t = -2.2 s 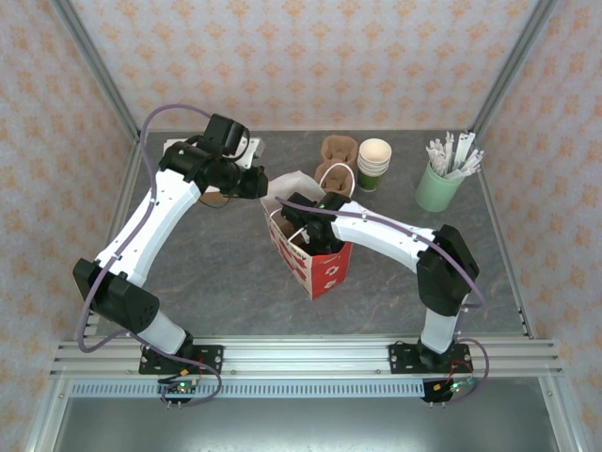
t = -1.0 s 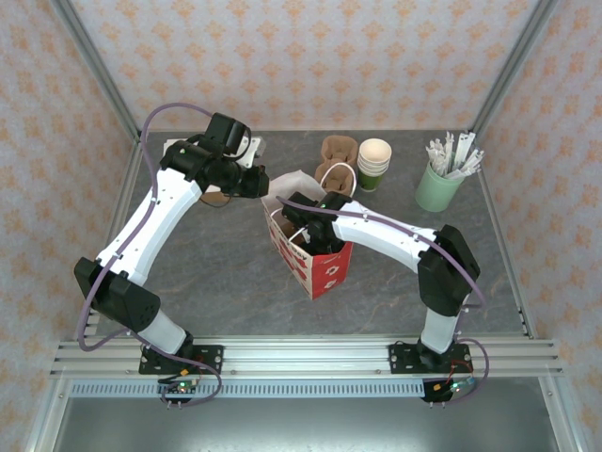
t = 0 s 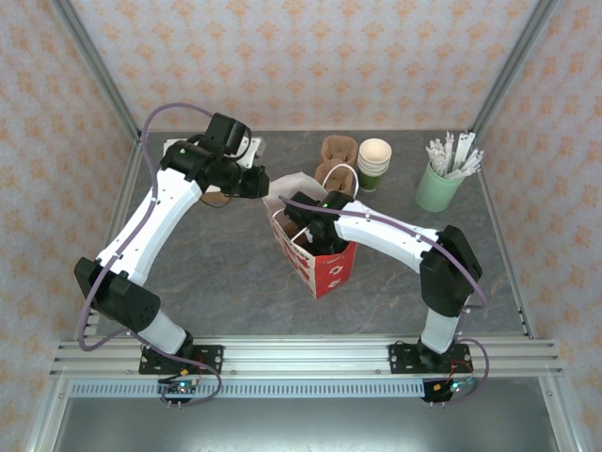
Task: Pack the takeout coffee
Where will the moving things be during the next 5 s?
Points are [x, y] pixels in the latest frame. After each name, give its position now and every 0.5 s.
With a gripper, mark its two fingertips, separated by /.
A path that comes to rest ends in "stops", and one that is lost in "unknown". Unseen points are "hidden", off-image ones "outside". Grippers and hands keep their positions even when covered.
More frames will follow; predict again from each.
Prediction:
red and white paper bag: [311, 234] [313, 235] [315, 236] [317, 236] [318, 237] [322, 241] [327, 241] [332, 242] stops
coffee cup with black lid: hidden hidden hidden hidden [325, 251] [326, 253] [332, 256] [337, 258] stops
brown pulp cup carrier: [303, 240] [305, 241] [307, 241] [308, 242] [309, 242] [311, 244] [318, 246] [325, 247] [331, 249] stops
robot's left gripper: [263, 189]/[266, 190] [263, 189]/[266, 190] [264, 190]/[267, 190] [264, 189]/[267, 190] [265, 190]/[268, 190] [260, 189]/[272, 189] [257, 188]/[275, 189] [251, 184]/[272, 185] [250, 182]/[271, 182] [249, 181]/[270, 182] [240, 175]/[264, 176]
robot's right gripper: [313, 268]/[335, 257] [314, 270]/[337, 258] [317, 270]/[339, 258] [319, 270]/[342, 258] [319, 269]/[342, 256] [317, 268]/[347, 253] [315, 255]/[348, 240] [320, 239]/[355, 223] [330, 232]/[361, 216] [341, 233]/[367, 217] [349, 217]/[378, 201]

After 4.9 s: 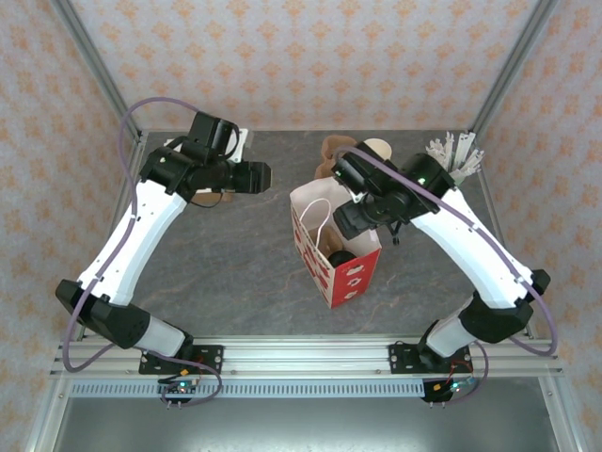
robot's left gripper: [244, 178]/[266, 179] [215, 170]/[247, 169] [186, 175]/[226, 171] [165, 186]/[207, 180] [166, 191]/[208, 183] [170, 196]/[211, 188] [181, 200]/[220, 191] [198, 199]/[235, 193] [204, 198]/[239, 192] [203, 193]/[240, 189] [203, 191]/[239, 187]
robot's right gripper: [348, 223]/[376, 206] [373, 183]/[406, 172] [439, 166]/[476, 170] [450, 199]/[481, 209] [424, 219]/[448, 229] [420, 223]/[443, 232] [434, 211]/[457, 222] [465, 183]/[485, 195] [469, 151]/[485, 163] [441, 157]/[460, 164] [442, 156]/[456, 159]

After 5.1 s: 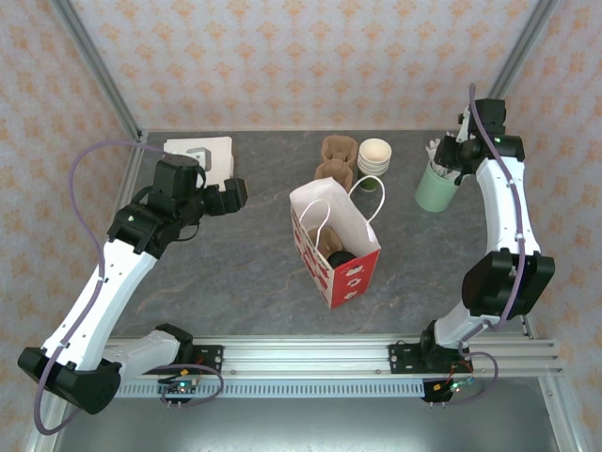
white paper-wrapped straw: [454, 166] [463, 153] [472, 141] [448, 132] [391, 149] [360, 190] [329, 211] [318, 218] [328, 226] stops
robot's left gripper: [203, 191]/[239, 187] [203, 190]/[239, 186] [202, 189]/[238, 186] [199, 188]/[236, 185] [196, 190]/[234, 186] [196, 189]/[233, 185] [195, 189]/[233, 185] [196, 189]/[234, 185] [189, 184]/[228, 178] [191, 175]/[220, 170] [211, 175]/[231, 174]
robot's right gripper: [442, 156]/[455, 160] [452, 160]/[452, 160] [484, 144]/[484, 144] [477, 133]/[477, 133] [431, 147]/[431, 147] [393, 190]/[394, 190] [352, 192]/[352, 192] [322, 193]/[330, 194] [336, 162]/[350, 162] [382, 161]/[405, 162] [388, 176]/[427, 178]

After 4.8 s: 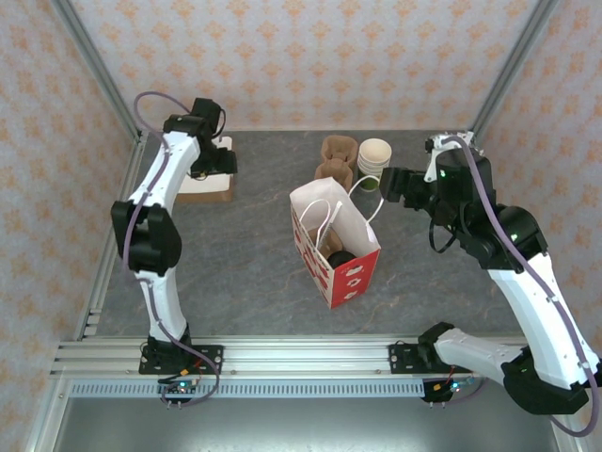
robot's left gripper: [206, 174]/[229, 172] [215, 174]/[234, 174] [218, 176]/[233, 176] [220, 178]/[231, 178] [222, 178]/[229, 179] [219, 174]/[231, 174] stops

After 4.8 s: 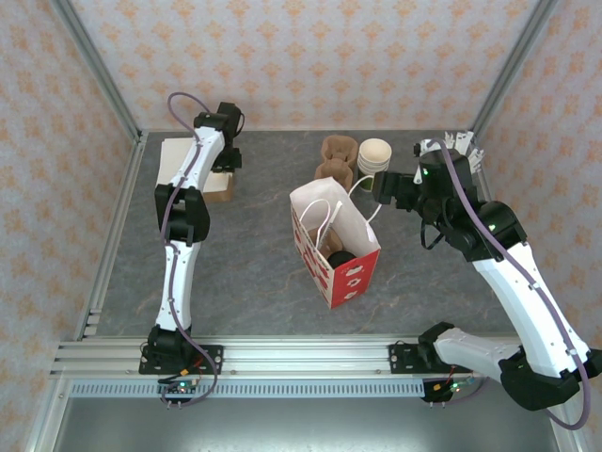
white paper napkin: [195, 164] [195, 163] [195, 161] [200, 162] [202, 164] [201, 164] [200, 165] [199, 165] [198, 165] [197, 157] [195, 128]
robot's left gripper: [221, 172]/[225, 172] [222, 171]/[222, 171] [217, 152]/[217, 152] [226, 168]/[229, 167] [218, 174]/[234, 170] [213, 174]/[230, 171] [217, 176]/[236, 174] [219, 177]/[234, 176] [222, 175]/[231, 175] [225, 172]/[225, 172] [197, 126]/[197, 126]
robot's right gripper: [382, 178]/[421, 181] [382, 178]/[421, 181] [383, 178]/[422, 181] [383, 178]/[422, 181] [383, 178]/[422, 181] [382, 178]/[421, 181] [382, 179]/[421, 181] [382, 179]/[421, 182] [382, 179]/[421, 182] [382, 179]/[421, 182] [396, 178]/[436, 183]

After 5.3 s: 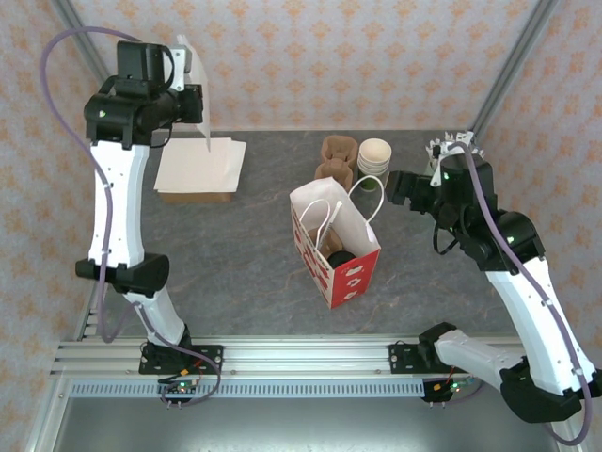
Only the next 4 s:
white paper napkin: [195, 90] [262, 130] [297, 141] [298, 153] [299, 164] [308, 171] [344, 163] [369, 162] [367, 165]
robot's left gripper: [196, 101]/[196, 101] [253, 96]/[253, 96] [285, 110]/[285, 110] [289, 127]/[289, 128] [292, 134]/[292, 135] [294, 133]/[293, 137] [261, 128]/[279, 148] [296, 199]/[316, 209] [327, 209]/[333, 211]
robot's right gripper: [396, 177]/[436, 182] [355, 165]/[383, 157] [306, 157]/[326, 144] [314, 184]/[329, 148] [305, 192]/[311, 158] [320, 182]/[320, 178] [361, 169]/[361, 169] [372, 169]/[372, 169] [371, 171]/[371, 171]

